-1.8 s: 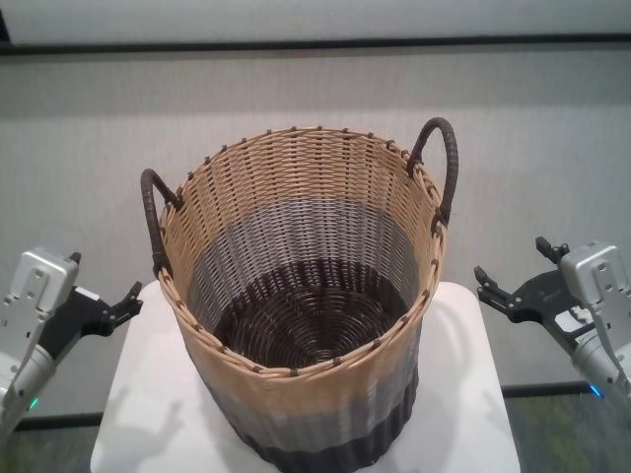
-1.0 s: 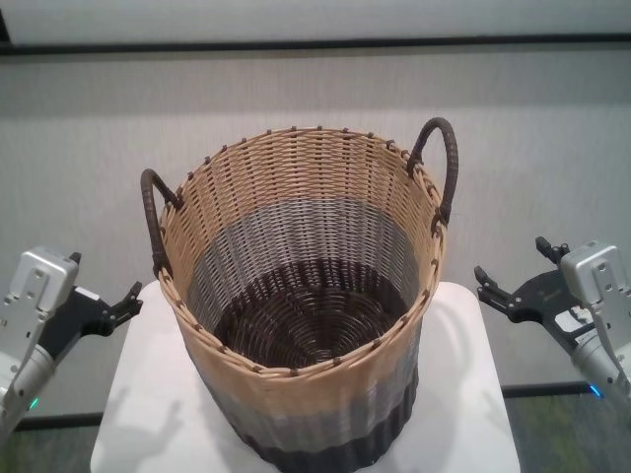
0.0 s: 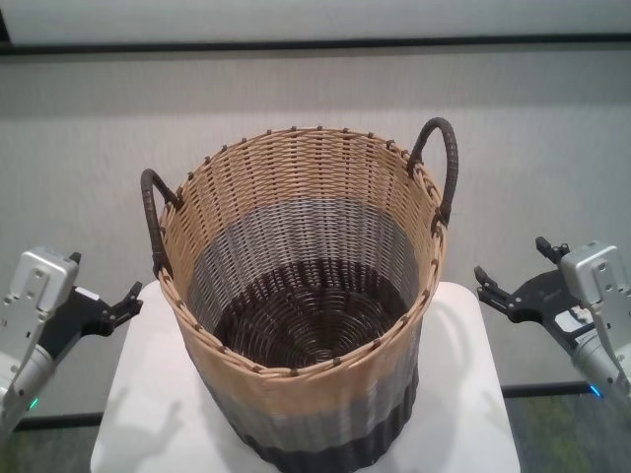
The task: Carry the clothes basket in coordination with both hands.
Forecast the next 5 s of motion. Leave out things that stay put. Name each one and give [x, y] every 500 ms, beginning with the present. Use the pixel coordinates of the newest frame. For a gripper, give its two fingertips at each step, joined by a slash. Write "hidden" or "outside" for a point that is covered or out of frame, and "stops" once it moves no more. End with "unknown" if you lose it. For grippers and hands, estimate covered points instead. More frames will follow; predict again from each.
robot's left gripper: [75, 246]/[133, 274] [63, 252]/[120, 283] [45, 247]/[102, 277] [36, 210]/[95, 236] [58, 191]/[114, 219] [98, 201]/[148, 230] [112, 213]/[161, 238] [122, 205]/[171, 230] [134, 196]/[182, 220] [139, 189]/[186, 211] [140, 189]/[186, 211]
robot's right gripper: [477, 270]/[532, 242] [487, 268]/[543, 238] [496, 252]/[552, 221] [489, 223]/[543, 199] [475, 217]/[525, 200] [460, 202]/[509, 185] [441, 191]/[490, 174] [427, 188]/[476, 171] [424, 185]/[473, 168] [419, 180]/[467, 164] [414, 174]/[463, 158]

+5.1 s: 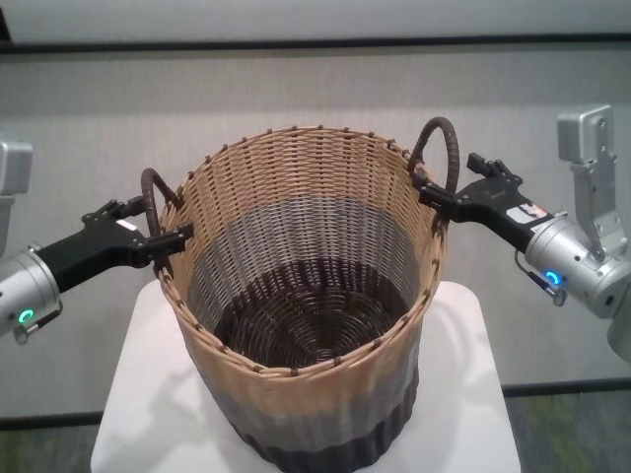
robot's left gripper: [140, 190]/[186, 212] [145, 191]/[190, 213] [153, 188]/[198, 211] [152, 187]/[197, 211] [151, 187]/[196, 211] [150, 187]/[195, 211] [150, 187]/[195, 211] [151, 188]/[194, 210] [158, 190]/[189, 206] [164, 195]/[180, 203] [166, 196]/[175, 201]
robot's right gripper: [413, 173]/[462, 156] [406, 166]/[454, 149] [402, 161]/[451, 143] [403, 161]/[451, 143] [403, 160]/[452, 143] [401, 154]/[450, 139] [398, 152]/[447, 137] [401, 151]/[445, 138] [408, 149]/[438, 139] [418, 147]/[431, 143] [422, 147]/[430, 144]

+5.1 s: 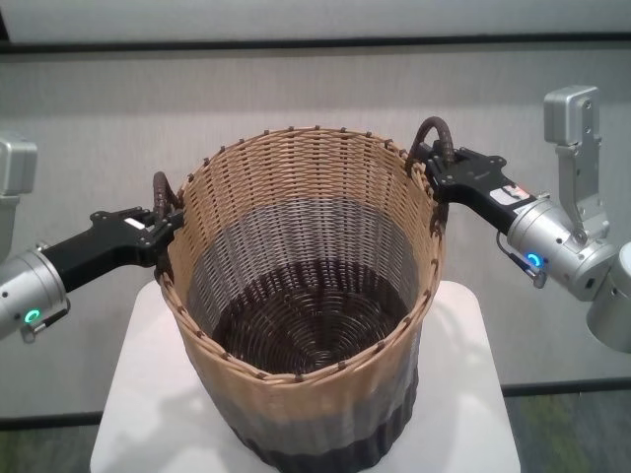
woven clothes basket: [301, 298] [297, 266] [271, 259] [269, 260] [275, 262] stops
robot's left gripper: [166, 195]/[175, 200] [163, 166]/[172, 171] [151, 129]/[161, 136] stops
robot's right gripper: [421, 145]/[429, 143] [416, 128]/[425, 125] [405, 121]/[413, 117] [408, 120]/[416, 116] stops

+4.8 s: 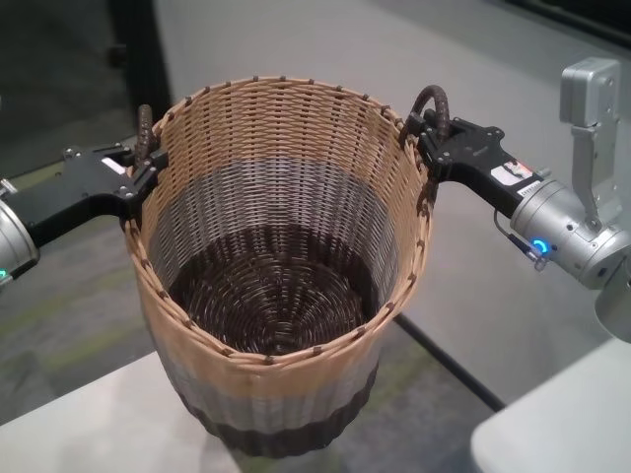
woven clothes basket: [278, 264] [278, 264] [276, 274] [273, 284] [271, 294] [260, 310] [254, 320] [249, 329] [244, 343] [240, 347] [240, 348]
robot's left gripper: [150, 132]/[159, 138] [150, 132]/[159, 138] [150, 132]/[159, 138] [148, 141]/[157, 148] [143, 166]/[152, 171] [138, 186]/[147, 191] [137, 197]/[146, 202] [136, 210]/[145, 214] [132, 234]/[140, 237] [130, 248]/[138, 251] [129, 247]/[142, 252]
robot's right gripper: [412, 118]/[420, 115] [412, 118]/[420, 115] [412, 118]/[420, 115] [408, 123]/[416, 119] [392, 146]/[400, 143] [375, 168]/[383, 164] [368, 180]/[375, 177] [360, 196]/[367, 192] [355, 213]/[362, 210] [352, 222]/[359, 219] [351, 222]/[360, 218]

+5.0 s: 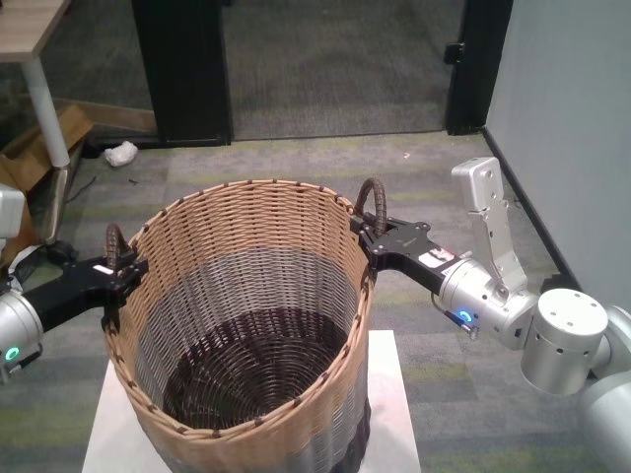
woven clothes basket: [240, 348] [240, 348] [240, 348] [237, 349] [237, 350] [234, 351] [234, 351] [190, 356] [135, 363] [75, 373] [29, 413]
robot's left gripper: [129, 247]/[142, 252] [123, 243]/[153, 254] [113, 240]/[157, 256] [99, 241]/[150, 252] [76, 229]/[132, 236] [76, 159]/[136, 176] [77, 133]/[137, 154] [77, 145]/[137, 164] [77, 148]/[137, 167] stops
robot's right gripper: [351, 222]/[360, 218] [343, 223]/[365, 213] [337, 227]/[375, 210] [345, 230]/[389, 209] [357, 212]/[402, 193] [376, 167]/[423, 152] [382, 153]/[430, 140] [378, 159]/[425, 145] stops

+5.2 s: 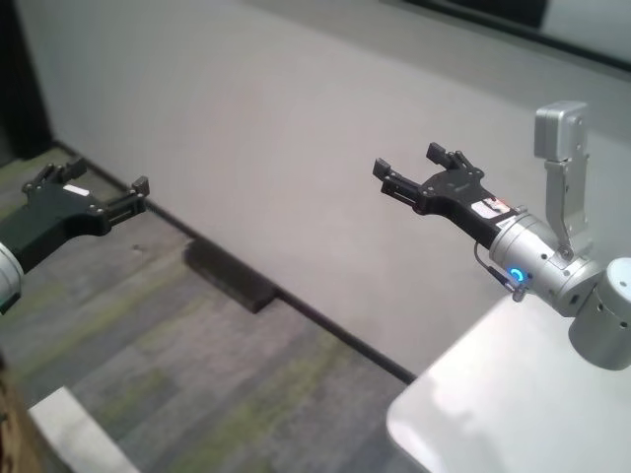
robot's left gripper: [77, 150]/[137, 169] [77, 150]/[137, 169] [77, 150]/[137, 169] [77, 150]/[137, 169] [77, 150]/[137, 169] [77, 150]/[137, 169] [82, 152]/[141, 171] [129, 194]/[177, 208] [175, 244]/[218, 257] [175, 251]/[218, 264] [174, 250]/[217, 263]
robot's right gripper: [377, 162]/[424, 147] [377, 162]/[424, 147] [377, 162]/[424, 147] [377, 162]/[424, 147] [377, 162]/[424, 147] [377, 162]/[424, 147] [377, 162]/[424, 147] [382, 190]/[427, 177] [396, 233]/[439, 224] [403, 241]/[443, 234] [402, 241]/[443, 233]

